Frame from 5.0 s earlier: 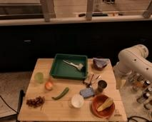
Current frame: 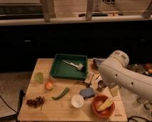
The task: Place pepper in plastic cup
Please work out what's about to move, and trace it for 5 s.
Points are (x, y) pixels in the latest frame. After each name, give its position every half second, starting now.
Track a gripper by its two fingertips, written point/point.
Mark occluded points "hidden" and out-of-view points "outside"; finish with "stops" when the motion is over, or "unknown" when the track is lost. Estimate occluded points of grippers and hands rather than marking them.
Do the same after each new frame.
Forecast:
robot's right gripper: (112, 94)/(101, 76) (113, 92)/(100, 75) (114, 91)/(100, 74) (115, 90)/(101, 74) (105, 87)/(91, 73) (96, 87)/(82, 74) (89, 88)/(74, 75) (83, 88)/(69, 76) (78, 89)/(64, 78) (74, 90)/(60, 80) (72, 91)/(59, 82)

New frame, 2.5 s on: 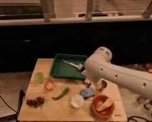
green pepper: (62, 94) (62, 94) (62, 94) (62, 94) (62, 94) (62, 94) (62, 94) (62, 94) (61, 94) (59, 92) (58, 91)
robot's right gripper: (96, 87)/(82, 74) (89, 88)/(74, 75) (83, 88)/(69, 76) (78, 89)/(64, 78) (74, 90)/(60, 80) (72, 91)/(59, 82) (72, 93)/(59, 84) (71, 95)/(58, 86) (68, 96)/(60, 91) (64, 94)/(63, 93) (65, 92)/(64, 91)

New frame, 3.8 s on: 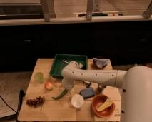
green pepper: (62, 94) (60, 93) (58, 92) (57, 90) (55, 89) (54, 87) (52, 86) (51, 85) (49, 84) (48, 83) (47, 82)
robot's right gripper: (70, 96)/(59, 88) (65, 95)/(62, 93) (65, 93)/(64, 92) (64, 90)/(63, 90) (61, 88)/(61, 88) (59, 86)/(58, 85) (56, 83)/(55, 82) (53, 80)/(52, 80) (51, 79)/(51, 79) (50, 78)/(49, 78) (49, 78)/(48, 77)

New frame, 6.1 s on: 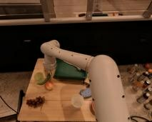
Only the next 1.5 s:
green pepper: (45, 80) (42, 79) (40, 78) (38, 77)
robot's right gripper: (47, 77)/(46, 77) (45, 76)/(44, 75) (41, 74)/(40, 74) (39, 73)/(38, 73)

